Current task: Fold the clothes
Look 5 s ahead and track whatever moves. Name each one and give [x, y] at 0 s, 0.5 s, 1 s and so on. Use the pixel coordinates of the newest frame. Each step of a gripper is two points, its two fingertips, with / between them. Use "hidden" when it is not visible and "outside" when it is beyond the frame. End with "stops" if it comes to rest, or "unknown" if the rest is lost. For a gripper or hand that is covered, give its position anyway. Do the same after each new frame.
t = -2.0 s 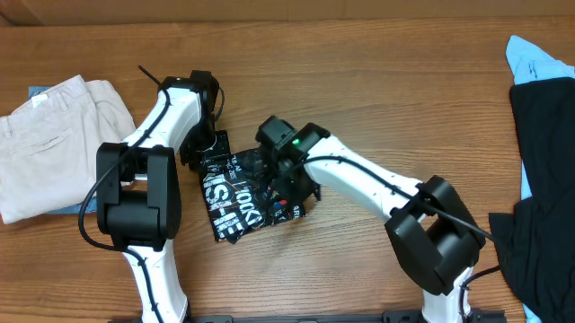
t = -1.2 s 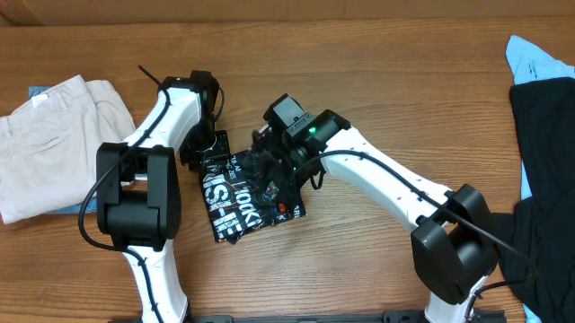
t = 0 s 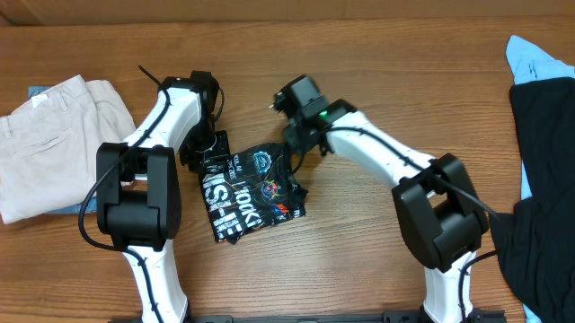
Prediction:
black printed shirt: [252, 192] [251, 193] [251, 193] [251, 195] [251, 195] [249, 197] [243, 203] [244, 200] [248, 203] [251, 207] [247, 203]
robot's left gripper: [206, 172]/[219, 170] [206, 173]/[219, 170] [199, 184]/[213, 182] [195, 200]/[208, 198] [192, 141]/[211, 136] [198, 179]/[216, 177] [193, 210]/[210, 209] [198, 188]/[217, 183] [209, 151]/[240, 148] [232, 166]/[253, 165] [249, 175]/[249, 175]
robot's right gripper: [296, 139]/[309, 130] [295, 172]/[309, 163] [289, 211]/[303, 201] [309, 206]/[322, 198] [306, 217]/[321, 209] [298, 225]/[308, 214] [291, 214]/[301, 203] [313, 192]/[325, 181] [317, 167]/[331, 157] [318, 169]/[333, 159] [326, 163]/[340, 155]

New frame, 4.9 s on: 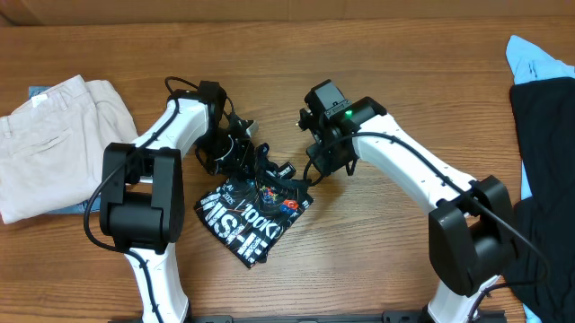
black printed shirt: [253, 209] [227, 186] [146, 178] [101, 132] [82, 141] [72, 141] [68, 140] [64, 140] stops
robot's left gripper: [251, 175]/[252, 175] [209, 151]/[210, 151] [126, 146]/[127, 146] [69, 107]/[70, 107] [29, 131]/[30, 130] [19, 141]/[22, 139] [6, 146]/[15, 140] outside/[17, 118] [48, 109]/[63, 101] [50, 115]/[59, 111] [24, 110]/[52, 97]
robot's right gripper: [321, 167]/[335, 158] [353, 135]/[370, 128] [366, 134]/[384, 127] [366, 135]/[385, 128] [367, 136]/[385, 129] stops

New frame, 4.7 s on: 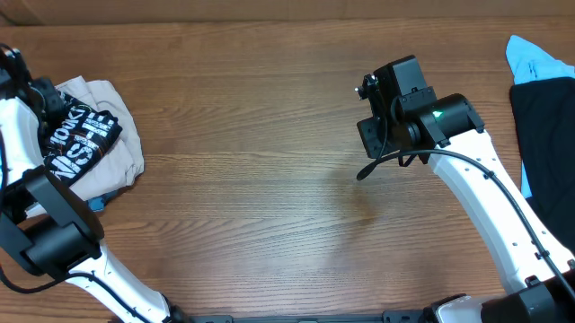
robot's left gripper: [32, 103]/[46, 97] [24, 116]/[51, 103] [45, 121]/[50, 118] [20, 121]/[36, 109] [19, 110]/[48, 87] [144, 72]/[190, 67] [184, 96]/[232, 103] [116, 130]/[176, 132] [108, 216]/[171, 217] [114, 216]/[176, 218] [118, 227]/[179, 229]
robot's right gripper: [365, 140]/[387, 132] [365, 139]/[386, 131] [365, 139]/[386, 131] [366, 141]/[387, 133] [358, 135]/[389, 124] [378, 94]/[421, 92] [401, 109]/[445, 112] [418, 139]/[469, 137] [419, 179]/[469, 179] [418, 179]/[468, 179] [419, 187]/[469, 186]

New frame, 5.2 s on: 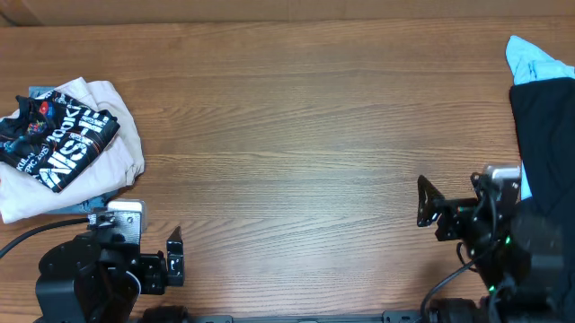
robot's left gripper: [118, 227]/[179, 229] [118, 227]/[179, 229] [118, 227]/[179, 229] [118, 227]/[179, 229] [118, 227]/[179, 229] [138, 212]/[192, 214] [145, 186]/[196, 186] [148, 189]/[198, 190] stops
robot's right gripper: [418, 179]/[469, 175] [407, 178]/[457, 166] [404, 185]/[451, 179] stops

